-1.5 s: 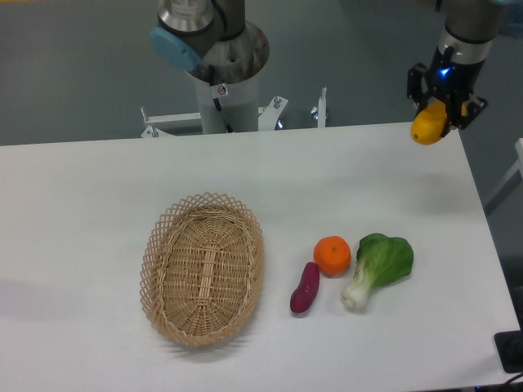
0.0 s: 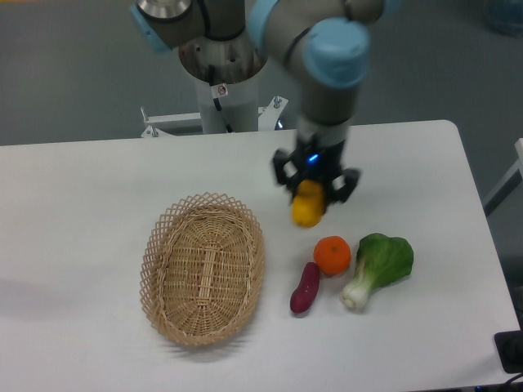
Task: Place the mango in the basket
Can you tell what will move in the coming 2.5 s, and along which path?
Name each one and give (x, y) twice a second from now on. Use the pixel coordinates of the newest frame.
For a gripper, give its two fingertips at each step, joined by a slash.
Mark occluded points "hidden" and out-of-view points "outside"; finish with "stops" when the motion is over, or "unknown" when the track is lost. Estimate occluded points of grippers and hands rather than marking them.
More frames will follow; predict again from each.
yellow mango: (311, 200) (232, 241) (201, 258) (197, 268) stops
black robot gripper: (296, 199)/(327, 206) (217, 240)/(248, 246) (185, 257)/(214, 266) (175, 260)/(217, 273) (235, 249)/(287, 258) (296, 237)/(354, 243)

